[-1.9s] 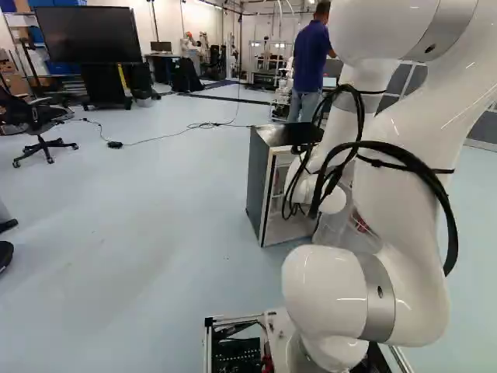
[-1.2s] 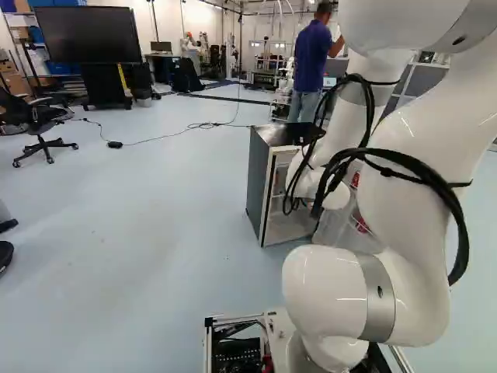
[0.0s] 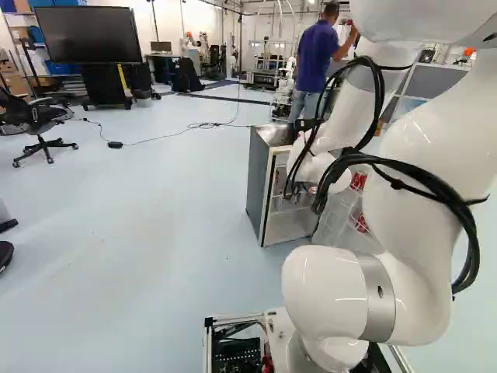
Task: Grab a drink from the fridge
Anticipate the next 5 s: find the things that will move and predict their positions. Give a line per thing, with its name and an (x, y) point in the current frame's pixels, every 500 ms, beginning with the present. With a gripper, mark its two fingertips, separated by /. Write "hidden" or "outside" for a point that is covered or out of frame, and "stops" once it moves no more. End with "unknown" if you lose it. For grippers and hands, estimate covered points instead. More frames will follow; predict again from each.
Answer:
robot's right gripper: (296, 143)/(307, 144) (295, 142)/(306, 142) (294, 142)/(305, 142) (293, 140)/(303, 140) (292, 137)/(302, 138) (291, 134)/(300, 135) (289, 135)/(298, 136) (286, 135)/(301, 136) (283, 136)/(310, 137) (293, 132)/(321, 134) (305, 126)/(334, 128)

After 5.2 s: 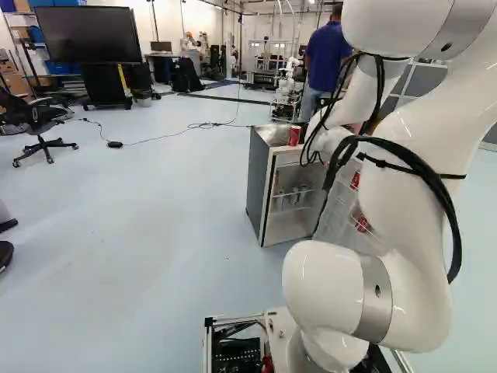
robot's right gripper: (309, 125)/(339, 127) (323, 123)/(353, 127) (338, 122)/(370, 129) (351, 117)/(384, 125) (361, 119)/(395, 127) (369, 127)/(402, 137) (376, 135)/(409, 146) (383, 144)/(416, 155) (389, 152)/(422, 164) (392, 165)/(425, 179) (392, 177)/(424, 193)

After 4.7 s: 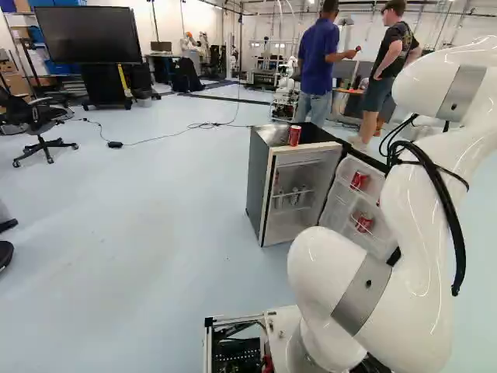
black mini fridge door: (370, 211) (370, 211) (364, 214) (356, 216) (347, 217) (338, 218) (331, 217) (325, 217) (319, 216) (313, 214) (308, 212)
robot's right gripper: (393, 170)/(426, 185) (391, 180)/(423, 196) (385, 184)/(417, 199) (379, 187)/(412, 203) (372, 190)/(405, 207) (364, 193)/(398, 210) (356, 196)/(390, 214) (346, 197)/(381, 214) (337, 195)/(371, 211) (328, 192)/(362, 205) (319, 187)/(352, 199)

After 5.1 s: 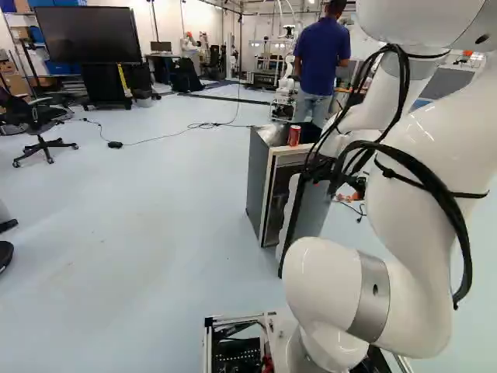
black mini fridge door: (308, 211) (305, 208) (304, 205) (304, 202) stops
robot's right gripper: (317, 186)/(350, 197) (307, 179)/(340, 188) (295, 174)/(326, 180) (284, 169)/(314, 174) (280, 167)/(309, 171) (279, 164)/(307, 168) (278, 163)/(306, 167) (276, 168)/(305, 172) (281, 169)/(311, 173) (284, 155)/(314, 159) (286, 139)/(316, 143)

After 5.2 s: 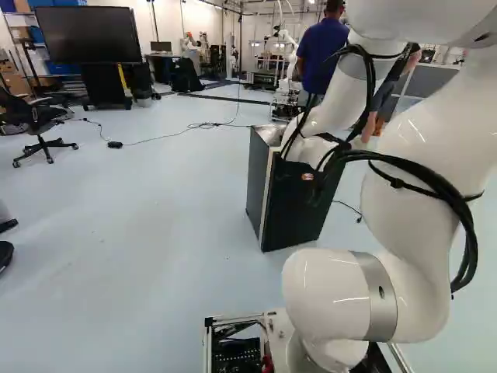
robot's right gripper: (286, 136)/(316, 139) (283, 134)/(313, 136) (281, 138)/(309, 141) (281, 137)/(307, 139) (279, 134)/(305, 136) (280, 133)/(303, 135) (287, 133)/(296, 134) (287, 128)/(297, 129) (289, 121)/(298, 122) stops

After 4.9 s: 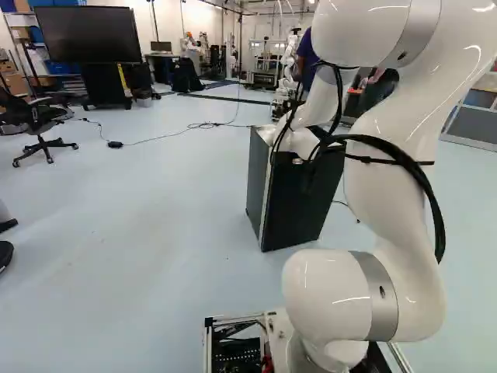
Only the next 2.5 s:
robot's right gripper: (286, 123)/(296, 124) (281, 127)/(292, 127) (275, 136)/(286, 136) (270, 149)/(282, 149) (267, 160)/(280, 159) (266, 165)/(279, 165)

